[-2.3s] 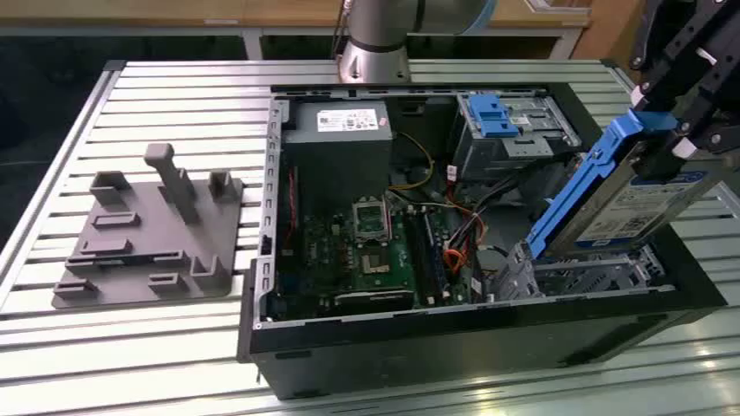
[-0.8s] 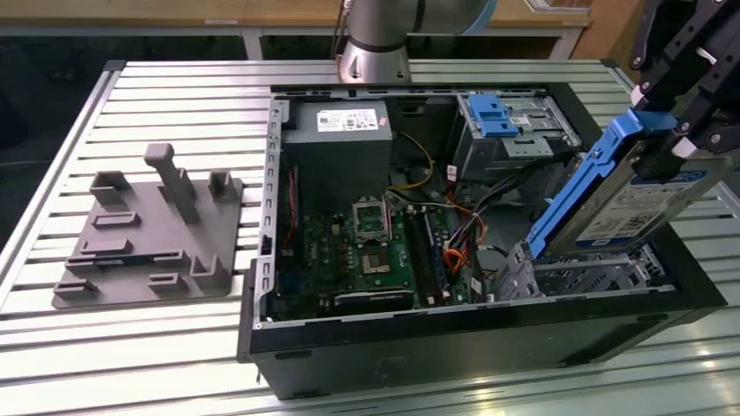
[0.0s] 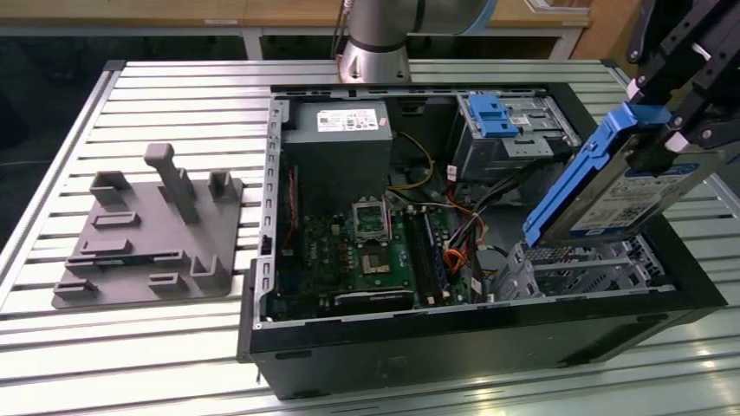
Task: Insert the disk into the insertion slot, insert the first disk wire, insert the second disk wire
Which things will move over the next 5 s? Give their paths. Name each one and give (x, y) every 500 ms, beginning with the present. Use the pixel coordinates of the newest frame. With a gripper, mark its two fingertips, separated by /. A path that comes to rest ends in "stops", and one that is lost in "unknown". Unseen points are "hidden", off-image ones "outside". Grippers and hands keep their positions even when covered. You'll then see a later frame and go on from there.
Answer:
hard disk in blue caddy: (628, 179) (628, 178) (629, 177) (630, 176) (631, 176) (636, 176) stops
gripper: (622, 132)/(641, 159) (621, 130)/(639, 157) (621, 129)/(639, 157) (622, 130)/(640, 157) (627, 130)/(646, 157) (632, 130)/(651, 157) stops

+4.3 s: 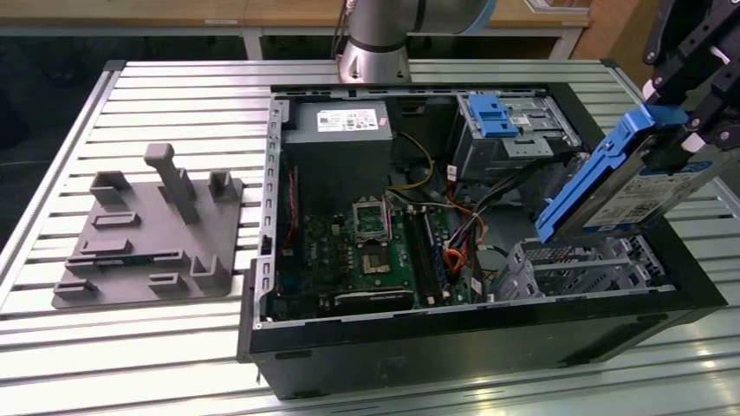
hard disk in blue caddy: (643, 177) (640, 178) (638, 179) (637, 180) (636, 182) (635, 183) (634, 185) (632, 186) (631, 187) stops
gripper: (637, 132)/(656, 159) (634, 131)/(653, 157) (632, 134)/(651, 160) (631, 135)/(650, 162) (631, 137)/(649, 164) (630, 138)/(649, 164) (629, 140)/(647, 167) (627, 142)/(645, 169) (626, 145)/(644, 171) (625, 147)/(642, 174) (622, 150)/(640, 176)

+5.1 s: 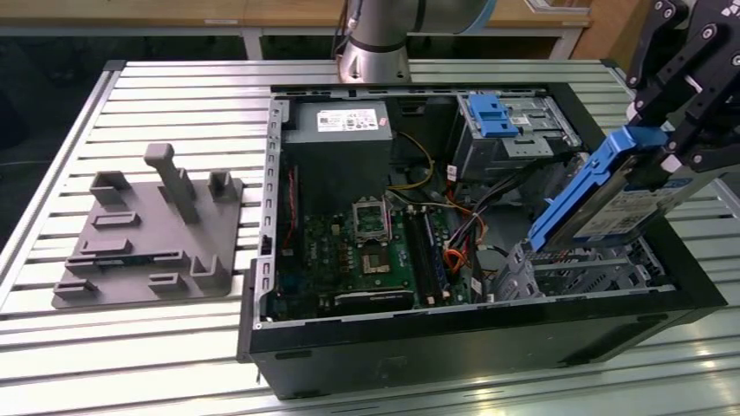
hard disk in blue caddy: (628, 192) (626, 194) (626, 196) (626, 197) (626, 199) (625, 201) (625, 202) (624, 204) (622, 205) stops
gripper: (622, 151)/(639, 177) (620, 153)/(637, 179) (619, 155)/(636, 182) (619, 157)/(636, 184) (619, 160)/(636, 186) (619, 162)/(636, 188) (618, 163)/(635, 190) (617, 166)/(633, 192) (616, 168)/(632, 194) (614, 170)/(630, 196) (612, 172)/(628, 198)

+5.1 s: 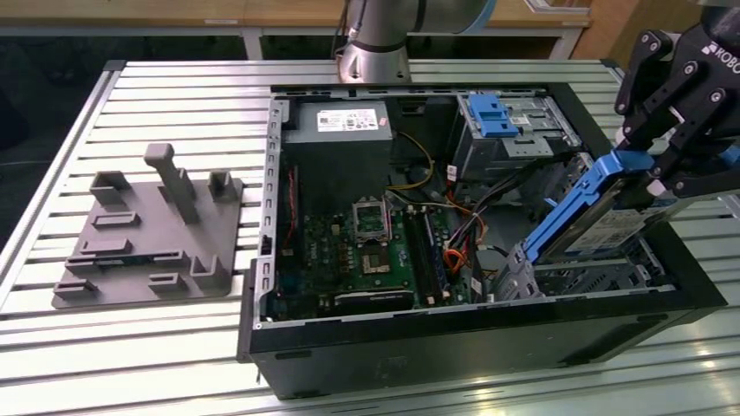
hard disk in blue caddy: (619, 209) (617, 211) (614, 213) (611, 216) (609, 218) (600, 228) (571, 261) (560, 275) stops
gripper: (611, 173)/(627, 199) (609, 175)/(624, 201) (605, 179)/(620, 205) (601, 185)/(616, 210) (597, 190)/(611, 215) (592, 192)/(610, 223) (590, 185)/(616, 231) stops

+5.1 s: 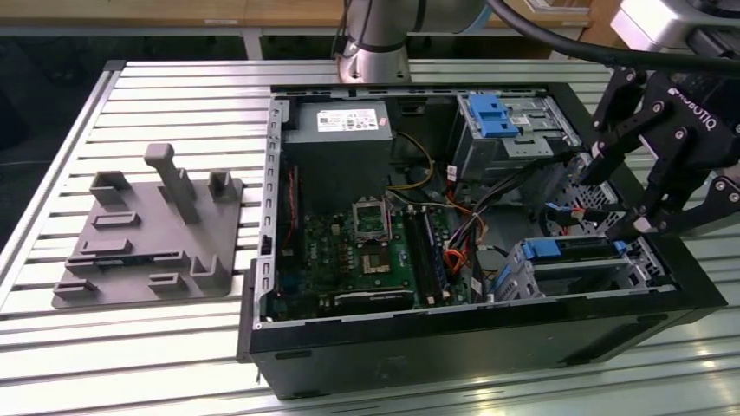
gripper: (589, 184)/(617, 233) (589, 182)/(615, 231) (587, 172)/(612, 218) (593, 168)/(618, 213) (596, 173)/(621, 217) (603, 172)/(629, 214) (611, 169)/(637, 210) (610, 176)/(627, 202) (607, 186)/(619, 205) (603, 192)/(615, 211) (601, 196)/(613, 215)

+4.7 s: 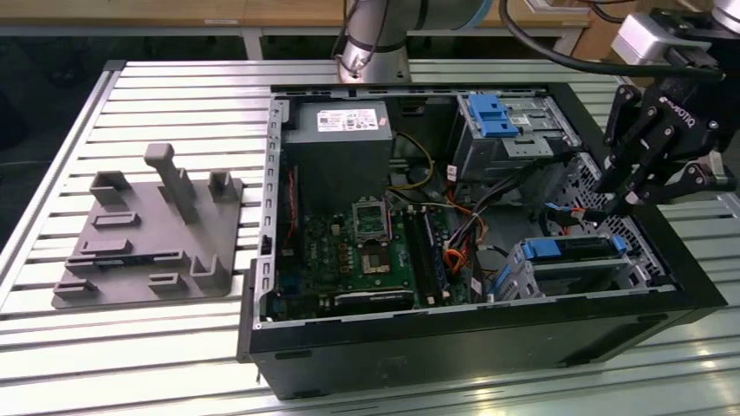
gripper: (602, 194)/(614, 213) (600, 198)/(612, 217) (599, 201)/(609, 220) (597, 203)/(607, 222) (596, 204)/(606, 223) (595, 205)/(605, 224) (594, 207)/(603, 226) (592, 208)/(601, 226) (592, 211)/(598, 223) stops

